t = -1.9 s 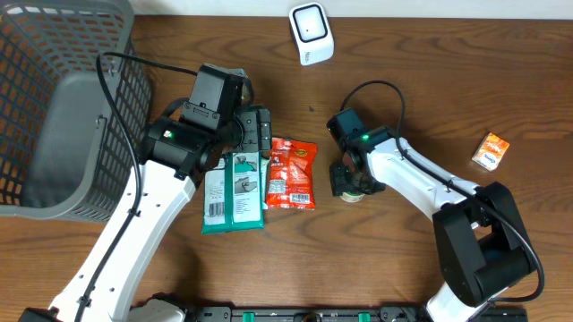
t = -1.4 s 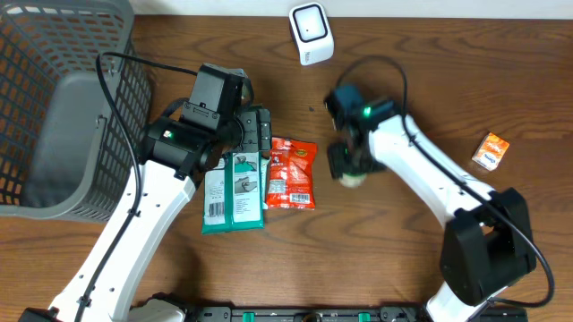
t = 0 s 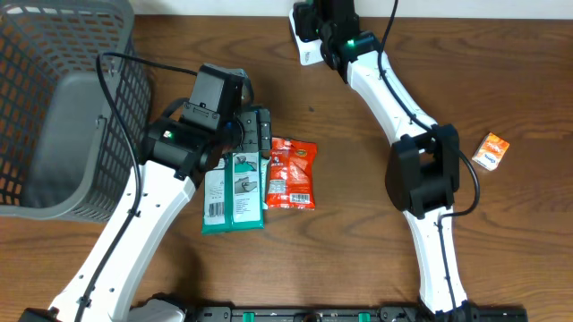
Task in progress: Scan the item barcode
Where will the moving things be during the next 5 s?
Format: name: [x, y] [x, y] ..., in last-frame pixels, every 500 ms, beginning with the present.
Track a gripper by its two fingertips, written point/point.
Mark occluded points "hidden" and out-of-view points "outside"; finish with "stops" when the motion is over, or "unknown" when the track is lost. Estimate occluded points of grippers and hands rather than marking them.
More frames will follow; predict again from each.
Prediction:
small jar with green lid: hidden hidden hidden hidden hidden [424, 124] [455, 148] [470, 155] stops
right gripper: [300, 29]/[322, 20] [296, 16]/[319, 9] [296, 18]/[319, 11] [316, 23]/[341, 17] [363, 67]/[396, 62] [408, 122]/[441, 122] [440, 143]/[471, 152] [455, 147]/[486, 161] [456, 147]/[490, 163] [454, 146]/[494, 163] [450, 141]/[490, 157]

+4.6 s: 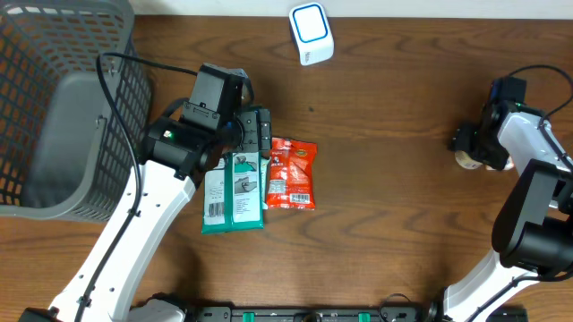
small jar with green lid: [473, 153] [475, 153] [476, 153] [476, 153] [482, 153] stops
left gripper: [261, 121]/[261, 145] [261, 121]/[261, 145] [261, 121]/[261, 145] [261, 121]/[261, 145] [261, 121]/[261, 145] [261, 121]/[261, 145] [261, 121]/[261, 145] [261, 121]/[261, 145] [261, 129]/[261, 150] [267, 142]/[267, 157] [275, 154]/[274, 164]
right gripper: [454, 146]/[494, 164] [449, 140]/[489, 155] [443, 133]/[484, 146] [422, 150]/[458, 151] [443, 152]/[479, 156] [436, 148]/[471, 154] [336, 133]/[341, 140] [296, 158]/[302, 164] [301, 155]/[306, 161] [310, 152]/[315, 158] [317, 150]/[321, 156]

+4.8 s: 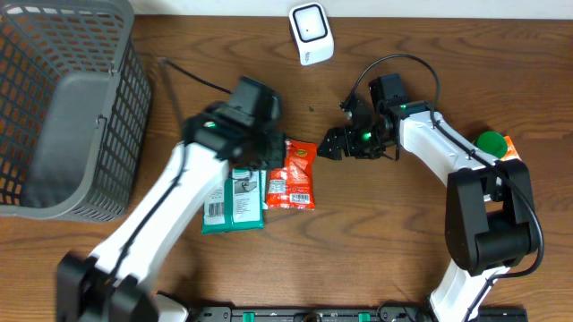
left gripper: [272, 150]/[271, 161] [279, 159]/[279, 168] [286, 168]/[286, 174] [287, 169]/[287, 176] [287, 170]/[287, 177] [287, 171]/[287, 177] [287, 171]/[287, 177] [295, 166]/[295, 172] [304, 159]/[304, 165] [314, 168]/[313, 174] [322, 160]/[321, 166]

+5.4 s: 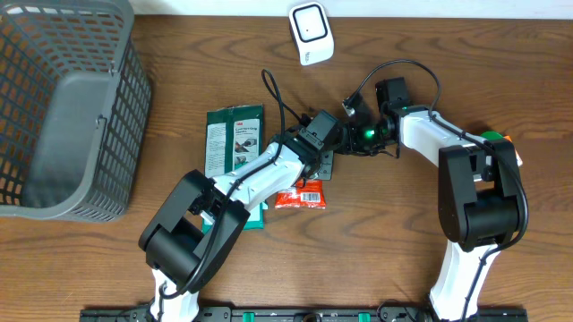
red snack packet: [300, 174] [300, 174] [300, 174] [311, 177] [313, 177] [319, 177] stops
left gripper: [321, 162]/[320, 168] [312, 154]/[311, 160] [296, 159]/[295, 165] [301, 162]/[300, 169] [299, 169]/[298, 175] [306, 179]/[305, 185] [310, 172]/[309, 178] [312, 167]/[311, 173] [310, 171]/[310, 177] stops
right gripper: [325, 143]/[327, 148] [323, 144]/[325, 148] [320, 144]/[321, 148] [334, 145]/[336, 150] [333, 159]/[336, 164] [327, 160]/[330, 166] [333, 159]/[336, 165] [338, 161]/[341, 166] [332, 165]/[335, 170] [321, 168]/[323, 173] [318, 169]/[319, 174]

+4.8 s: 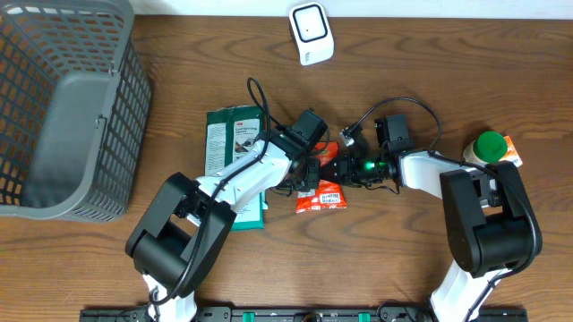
red snack packet: [320, 176] [319, 176] [318, 175] [317, 173] [317, 171] [317, 170] [317, 168] [317, 166] [325, 155] [335, 148] [335, 160]
left gripper: [308, 173]/[307, 179] [307, 173]/[306, 179] [306, 175]/[305, 181] [307, 182]/[305, 189] [307, 190]/[305, 196] [307, 196]/[305, 202] [305, 195]/[304, 202] [304, 195]/[302, 201] [282, 183]/[280, 191] [237, 171]/[237, 180] [237, 165]/[238, 174]
right gripper: [318, 170]/[320, 174] [317, 168]/[319, 172] [318, 166]/[319, 171] [321, 165]/[322, 169] [323, 163]/[325, 168] [326, 162]/[328, 167] [327, 161]/[329, 166] [327, 160]/[329, 166] [333, 150]/[334, 155] [340, 144]/[341, 148] [341, 152]/[343, 157]

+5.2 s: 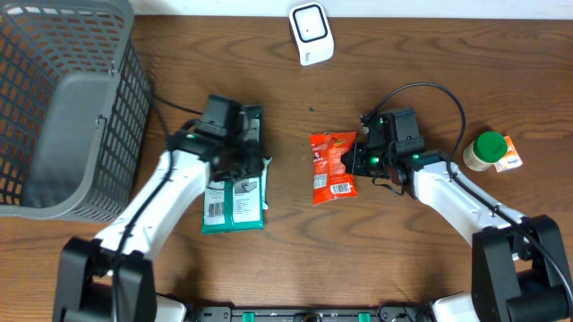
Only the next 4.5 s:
red snack packet: [334, 167] [327, 172] [326, 174] [326, 175] [325, 176] [329, 161] [330, 126] [327, 68] [321, 24] hidden
left gripper: [252, 164]/[252, 172] [304, 179]/[303, 185] [304, 181]/[303, 187] [303, 182]/[302, 189] [302, 182]/[301, 189] [285, 158]/[285, 167] [213, 143]/[217, 152] [197, 139]/[201, 148] stops
right gripper: [341, 157]/[343, 162] [335, 166]/[337, 171] [331, 167]/[333, 171] [327, 165]/[329, 169] [325, 165]/[327, 168] [330, 153]/[332, 156] [330, 119]/[332, 122] [325, 62]/[327, 67] [309, 15]/[311, 19] [279, 6]/[283, 4]

